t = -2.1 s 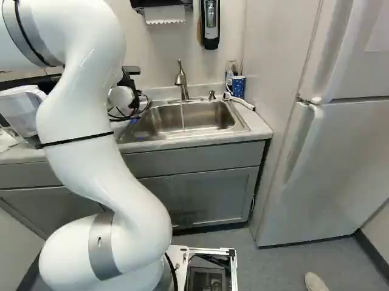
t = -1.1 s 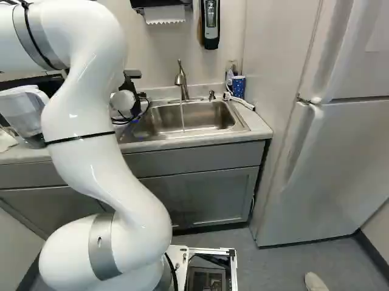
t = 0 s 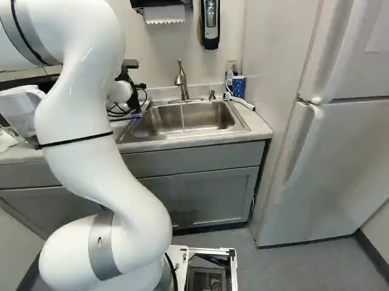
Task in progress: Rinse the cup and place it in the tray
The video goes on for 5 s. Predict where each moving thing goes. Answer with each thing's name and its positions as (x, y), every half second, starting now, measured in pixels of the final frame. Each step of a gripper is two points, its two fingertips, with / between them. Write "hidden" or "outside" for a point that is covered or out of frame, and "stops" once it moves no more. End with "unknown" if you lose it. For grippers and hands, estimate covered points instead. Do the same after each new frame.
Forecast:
black gripper with orange tips: (117, 90)/(143, 89) (115, 85)/(142, 84) (114, 81)/(140, 79) (114, 75)/(141, 74) (117, 69)/(145, 69) (124, 63)/(152, 64) (132, 56)/(160, 57) (138, 49)/(166, 52) (144, 45)/(172, 47) (149, 44)/(175, 47) (151, 46)/(177, 49)

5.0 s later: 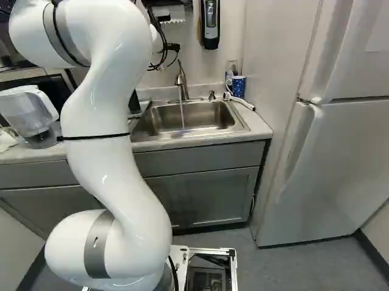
black gripper with orange tips: (151, 46)/(177, 49) (153, 50)/(179, 53) (153, 56)/(179, 58) (153, 59)/(179, 61) (151, 60)/(178, 61) (150, 60)/(177, 60) (148, 59)/(176, 59) (152, 60)/(180, 58) (156, 62)/(185, 59) (163, 75)/(193, 71) (166, 88)/(195, 85)

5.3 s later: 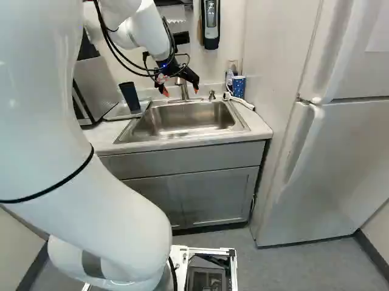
black gripper with orange tips: (168, 96)/(196, 93) (168, 99)/(197, 96) (167, 100)/(196, 97) (166, 94)/(194, 93) (164, 79)/(193, 79) (162, 64)/(191, 65) (160, 51)/(190, 53) (158, 48)/(188, 49) (154, 48)/(184, 49) (152, 50)/(181, 51) (152, 54)/(180, 56)

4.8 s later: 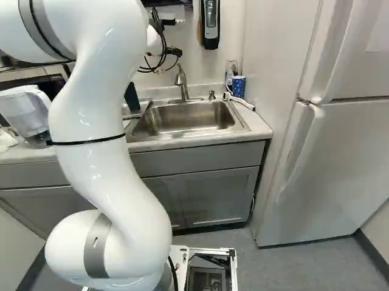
black gripper with orange tips: (153, 53)/(180, 55) (152, 56)/(179, 58) (151, 59)/(178, 61) (151, 62)/(178, 63) (150, 64)/(178, 65) (150, 65)/(177, 66) (155, 66)/(184, 67) (161, 69)/(190, 70) (166, 81)/(194, 82) (168, 94)/(196, 94) (170, 102)/(198, 100)

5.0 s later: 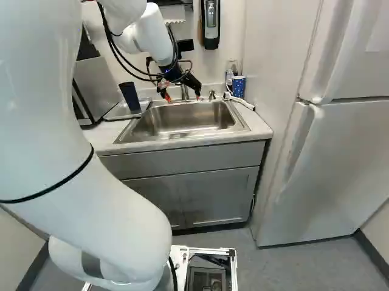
dark blue cup: (130, 98) (130, 98) (130, 98) (132, 97) (135, 95) (139, 93) (143, 91) (148, 89) (152, 87) (155, 86) (156, 85)
metal faucet lever: (180, 69) (180, 69) (180, 69) (181, 68) (183, 68) (185, 67) (187, 66) (190, 66) (193, 65) (195, 64) (196, 64)

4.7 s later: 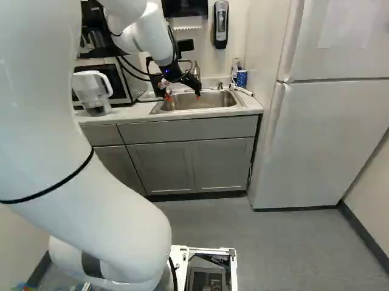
black gripper with orange tips: (170, 101)/(198, 99) (170, 101)/(198, 100) (170, 102)/(198, 101) (169, 105)/(197, 104) (168, 109)/(197, 109) (166, 114)/(195, 114) (162, 117)/(192, 117) (160, 122)/(192, 123) (160, 129)/(192, 127) (159, 134)/(192, 131) (159, 138)/(191, 134)

